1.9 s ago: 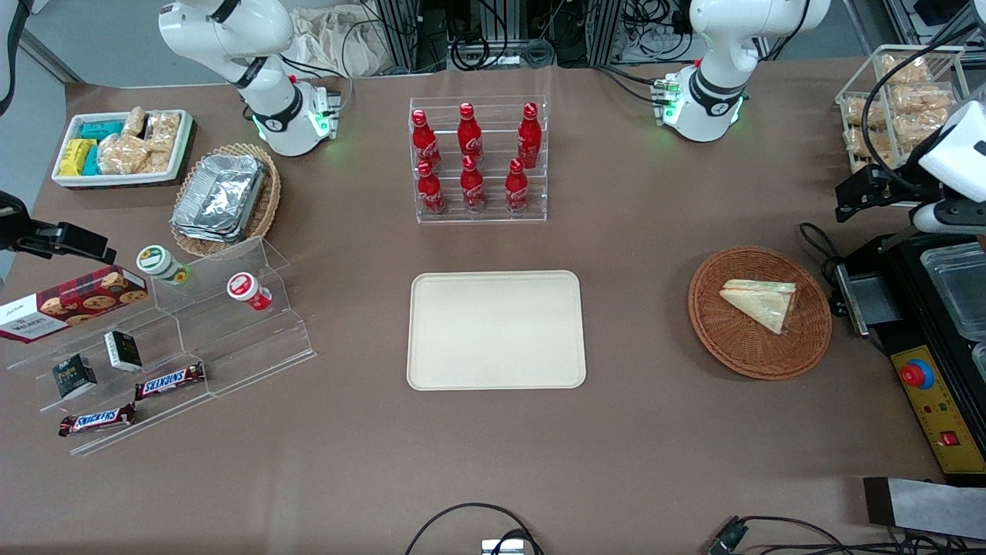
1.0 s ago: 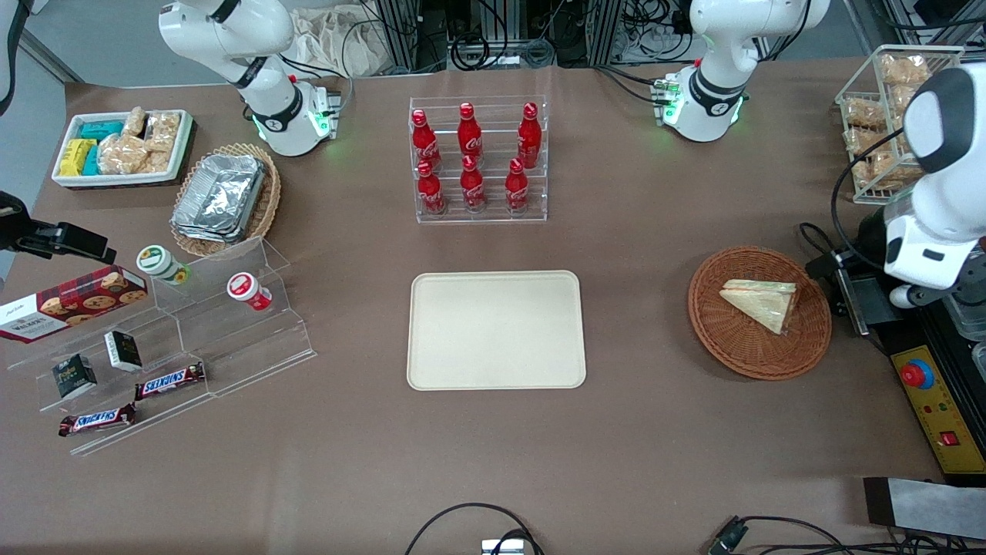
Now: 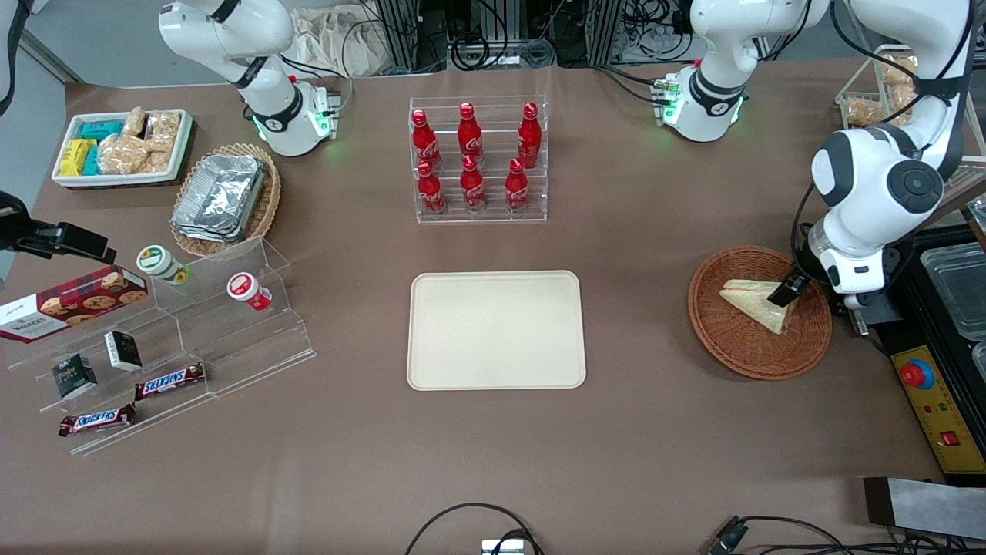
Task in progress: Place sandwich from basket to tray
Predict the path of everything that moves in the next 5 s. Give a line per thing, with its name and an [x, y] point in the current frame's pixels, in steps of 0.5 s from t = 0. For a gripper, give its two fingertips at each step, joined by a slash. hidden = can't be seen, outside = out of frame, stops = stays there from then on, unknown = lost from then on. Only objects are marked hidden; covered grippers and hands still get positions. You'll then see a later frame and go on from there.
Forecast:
wrapped triangular sandwich: [763, 302] [763, 302] [763, 302] [763, 302] [764, 302] [738, 285] [699, 269] [638, 264] [589, 273] [560, 288] [554, 303]
gripper: [772, 300]/[794, 268] [772, 303]/[791, 272] [769, 308]/[787, 277] [772, 302]/[779, 289] [777, 300]/[780, 295] [769, 289]/[774, 284] [707, 266]/[714, 263] [634, 256]/[642, 254] [574, 259]/[581, 258] [563, 281]/[570, 280] [554, 304]/[561, 304]

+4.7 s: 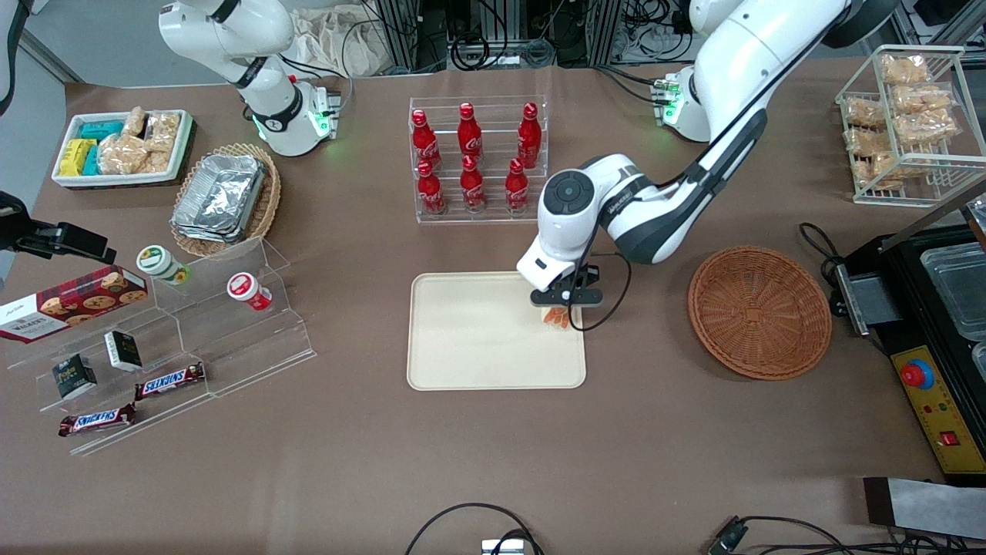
gripper: [559, 292]/[566, 292] [554, 306]/[560, 306] [550, 305]/[558, 305] [539, 309]/[573, 309] [549, 323]/[594, 318] [607, 328]/[654, 313] [668, 325]/[719, 304] [713, 325]/[765, 304] [778, 303]/[835, 285] [836, 262]/[900, 249] [832, 243]/[896, 232]

